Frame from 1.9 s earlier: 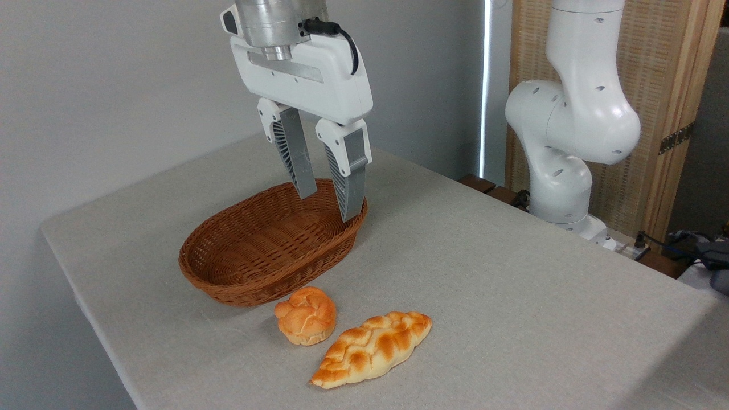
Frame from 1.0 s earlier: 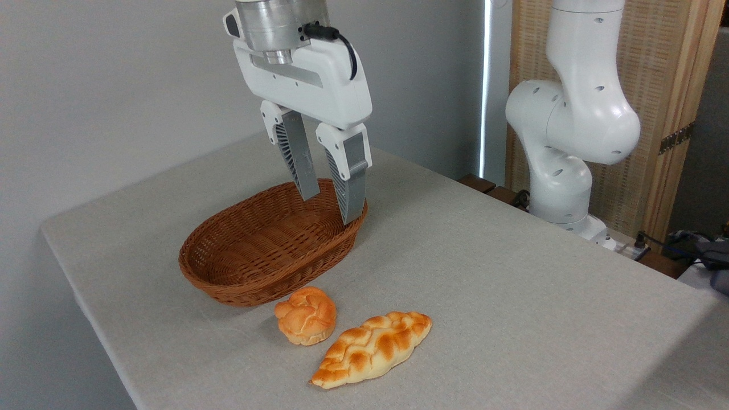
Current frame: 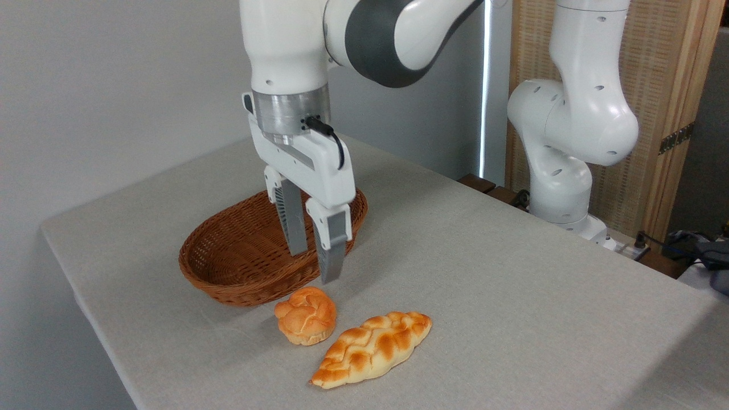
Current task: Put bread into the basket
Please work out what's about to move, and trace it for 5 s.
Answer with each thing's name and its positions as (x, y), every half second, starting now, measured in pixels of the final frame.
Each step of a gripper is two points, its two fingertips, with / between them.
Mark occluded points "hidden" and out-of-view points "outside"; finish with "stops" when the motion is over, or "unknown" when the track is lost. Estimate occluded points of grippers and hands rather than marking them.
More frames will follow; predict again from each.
white gripper with grey fingers: (300, 253)/(330, 280) (301, 266)/(332, 293) (303, 280)/(334, 306) (302, 289)/(332, 316) (296, 291)/(326, 319) (289, 292)/(319, 323) (293, 295)/(321, 327) (300, 299)/(326, 331) (305, 302)/(329, 335) (306, 302)/(330, 334) (302, 299)/(323, 326)

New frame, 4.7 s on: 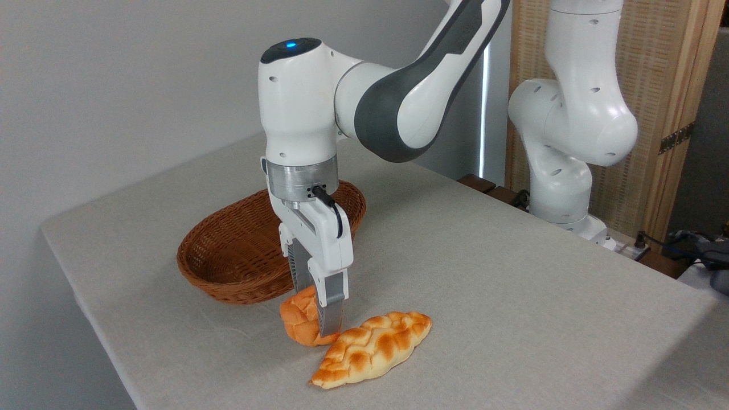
round orange bread roll: (311, 315) (302, 309) (294, 303) (276, 276) (251, 236) (248, 227) (252, 233) (254, 242) (255, 254) stops
white gripper with grey fingers: (306, 302)/(330, 334) (298, 297)/(318, 321) (290, 291)/(307, 308) (272, 265)/(288, 279) (248, 226)/(264, 239) (244, 216)/(261, 233) (248, 222)/(268, 244) (246, 221)/(270, 247) (243, 216)/(273, 249) (270, 193)/(304, 228) (274, 187)/(316, 214)

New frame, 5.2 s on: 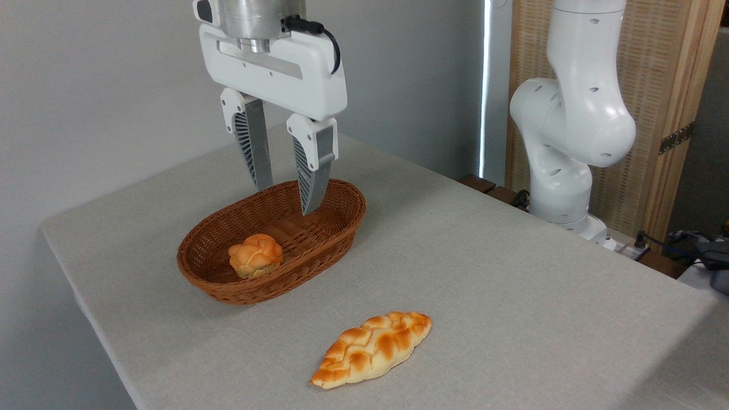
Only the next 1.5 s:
white gripper with grey fingers: (265, 188)/(311, 212) (259, 175)/(303, 198) (266, 190)/(308, 212) (271, 202)/(312, 223)

